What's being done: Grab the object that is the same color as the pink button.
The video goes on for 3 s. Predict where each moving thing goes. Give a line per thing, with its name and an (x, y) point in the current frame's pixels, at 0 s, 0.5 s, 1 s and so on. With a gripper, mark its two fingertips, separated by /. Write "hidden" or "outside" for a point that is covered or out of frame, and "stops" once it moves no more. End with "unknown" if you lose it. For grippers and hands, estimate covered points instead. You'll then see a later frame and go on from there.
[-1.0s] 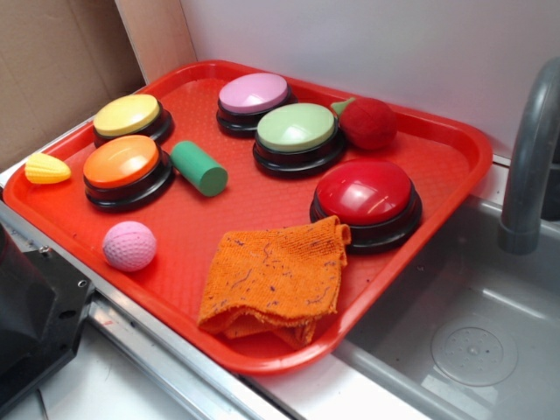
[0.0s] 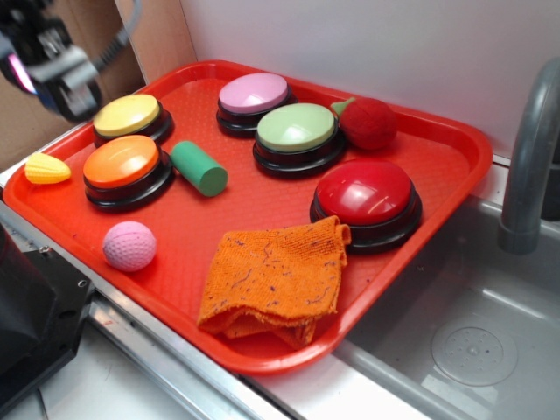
pink golf ball: (130, 246) (130, 246) (130, 246) (130, 247) (139, 216) (152, 133) (154, 74)
robot's right gripper: (52, 98)/(90, 116) (103, 183)/(140, 208) (109, 225)/(147, 256) (109, 242)/(151, 274) (122, 244)/(154, 265) (143, 141)/(176, 149) (138, 56)/(172, 60)

